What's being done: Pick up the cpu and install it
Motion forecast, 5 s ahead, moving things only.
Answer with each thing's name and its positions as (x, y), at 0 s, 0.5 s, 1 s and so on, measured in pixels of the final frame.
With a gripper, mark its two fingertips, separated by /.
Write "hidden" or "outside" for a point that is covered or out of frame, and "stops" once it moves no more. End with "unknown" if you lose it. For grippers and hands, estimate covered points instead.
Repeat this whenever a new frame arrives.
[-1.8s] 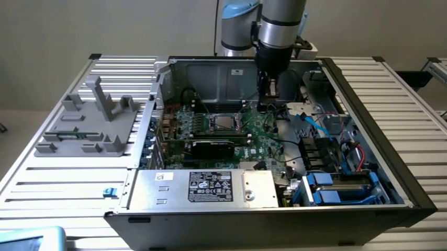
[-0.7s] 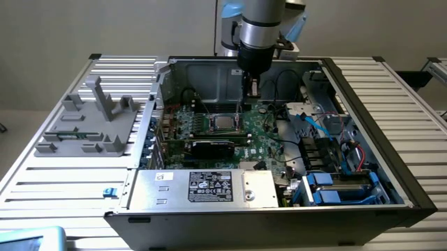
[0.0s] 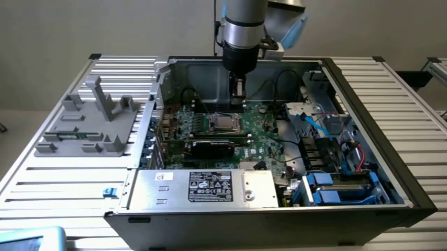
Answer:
gripper: (233, 109)/(233, 109) (225, 109)/(225, 109) (220, 112)/(220, 112) (217, 114)/(217, 114) (214, 117)/(214, 117) (214, 119)/(214, 119) (213, 121)/(213, 121) stops

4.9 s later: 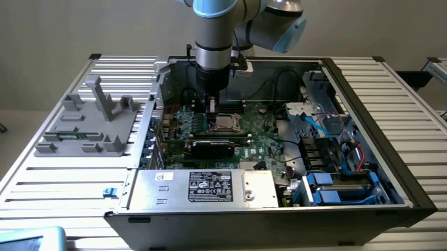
gripper: (211, 122)/(211, 122) (211, 122)/(211, 122) (211, 122)/(211, 122) (211, 122)/(211, 122) (210, 122)/(210, 122) (209, 120)/(209, 119) (209, 116)/(209, 115) (209, 112)/(209, 111) (209, 108)/(209, 108) (208, 105)/(208, 104) (207, 98)/(207, 98)

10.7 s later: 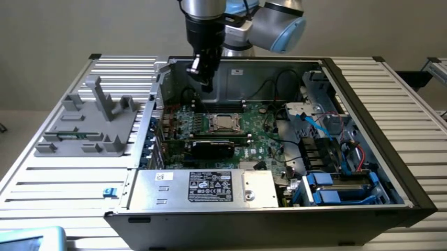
gripper: (207, 92)/(208, 91) (207, 92)/(208, 92) (207, 92)/(208, 92) (208, 92)/(208, 92) (207, 92)/(208, 92) (207, 93)/(207, 93) (205, 93)/(206, 93) (203, 94)/(203, 93) (202, 94)/(202, 93) (201, 94)/(202, 93) (198, 91)/(198, 91)

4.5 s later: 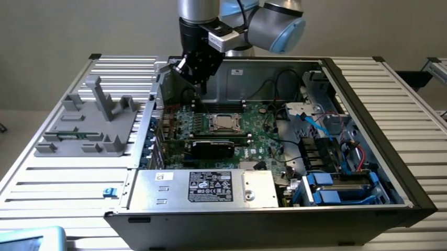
gripper: (201, 94)/(202, 93) (198, 91)/(198, 91) (193, 90)/(194, 89) (193, 90)/(194, 90) (194, 91)/(194, 91) (194, 93)/(194, 93) (194, 95)/(195, 95) (195, 95)/(195, 95) (195, 96)/(195, 96) stops

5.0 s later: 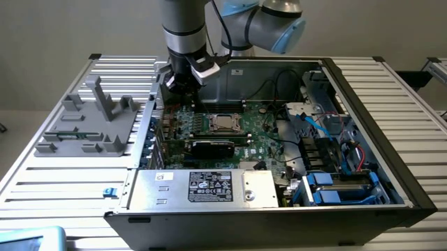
thin metal socket lever: (203, 105) (203, 105) (203, 105) (203, 105) (204, 105) (206, 104) (209, 104) (211, 104) (214, 105) stops
gripper: (194, 99)/(195, 99) (194, 100)/(194, 100) (194, 100)/(194, 100) (194, 99)/(195, 98) (196, 97)/(196, 97) (199, 96)/(200, 96) (203, 95)/(203, 95) (205, 95)/(205, 95) stops

